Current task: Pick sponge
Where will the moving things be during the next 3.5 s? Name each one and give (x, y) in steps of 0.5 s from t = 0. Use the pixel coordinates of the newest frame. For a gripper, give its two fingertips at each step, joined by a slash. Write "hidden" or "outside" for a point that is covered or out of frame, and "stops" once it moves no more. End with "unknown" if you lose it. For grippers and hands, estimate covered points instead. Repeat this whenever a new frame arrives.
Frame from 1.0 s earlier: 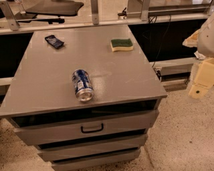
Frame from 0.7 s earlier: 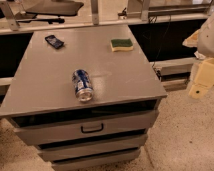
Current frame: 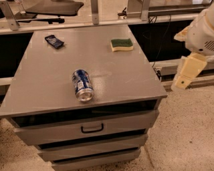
green and yellow sponge: (122, 45) (122, 45) (122, 45) (122, 45) (122, 45) (122, 45) (122, 45) (121, 36)
robot gripper: (177, 90)/(174, 82) (158, 73)/(157, 66) (138, 56)/(139, 50) (130, 52)/(131, 46) (124, 51)/(125, 45) (118, 51)/(120, 44) (117, 50)/(119, 42) (117, 42)/(119, 34)

